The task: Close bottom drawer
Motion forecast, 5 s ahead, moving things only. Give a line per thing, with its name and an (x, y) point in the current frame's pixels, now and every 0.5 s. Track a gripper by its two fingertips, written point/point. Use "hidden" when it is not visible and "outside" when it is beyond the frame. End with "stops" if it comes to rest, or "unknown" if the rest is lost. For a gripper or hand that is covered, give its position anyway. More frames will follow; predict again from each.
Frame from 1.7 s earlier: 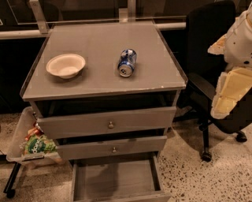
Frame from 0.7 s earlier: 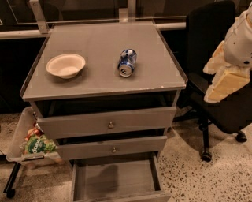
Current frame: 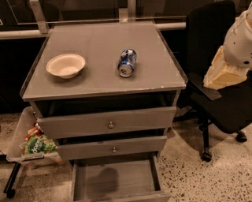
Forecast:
white robot gripper with yellow fingers: (206, 86)/(205, 83) (207, 96)/(206, 93) (203, 121)/(202, 118) (197, 155)/(196, 151) (195, 171)/(195, 167) (191, 180)/(190, 177) (178, 194)/(178, 191) (170, 200)/(169, 198) (168, 200)/(167, 200) (162, 200)/(161, 200) (157, 200)/(156, 200)

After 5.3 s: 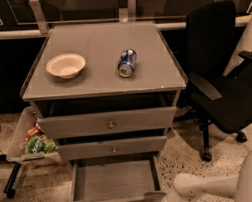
gray wooden drawer with knob: (117, 181) (117, 181) (117, 181) (117, 181) (117, 181) (117, 180) (117, 179) (117, 179) (117, 179) (116, 174) (116, 174)
white robot gripper with yellow fingers: (154, 200)/(153, 200) (152, 200)/(152, 200) (150, 200)/(149, 200) (146, 200)/(146, 200) (145, 200)/(144, 200) (144, 200)/(144, 200) (144, 200)/(143, 198) (144, 200)/(143, 198) (143, 200)/(143, 198) (142, 200)/(145, 190) (142, 200)/(145, 191)

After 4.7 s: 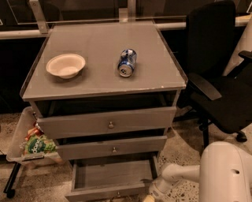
gray wooden drawer with knob: (116, 174) (116, 174) (116, 174) (116, 174) (116, 174) (115, 172) (115, 171) (115, 171) (115, 171) (115, 168) (115, 167)
white robot gripper with yellow fingers: (142, 200)/(145, 190) (142, 200)/(144, 192) (142, 199)/(143, 194) (142, 197)/(142, 194) (142, 195)/(142, 192) (142, 191)/(142, 188) (142, 190)/(142, 187) (141, 192)/(142, 187) (139, 197)/(143, 185) (138, 200)/(144, 180) (138, 198)/(143, 181)

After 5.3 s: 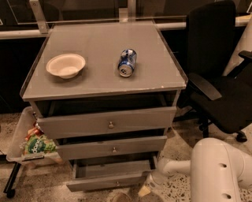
gray wooden drawer with knob: (115, 167) (115, 166) (115, 165) (114, 163) (114, 162) (114, 161) (114, 161) (114, 158) stops
white robot gripper with yellow fingers: (139, 195)/(142, 184) (141, 188)/(141, 185) (140, 182)/(141, 180) (141, 178)/(141, 176) (141, 177)/(141, 174) (140, 178)/(141, 173) (138, 183)/(142, 171) (136, 187)/(143, 167) (137, 184)/(143, 168) (140, 179)/(141, 172) (140, 175)/(141, 172)

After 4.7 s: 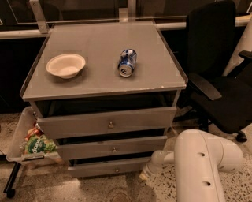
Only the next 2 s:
white robot gripper with yellow fingers: (141, 177)/(141, 174) (140, 174)/(140, 171) (139, 171)/(140, 169) stops

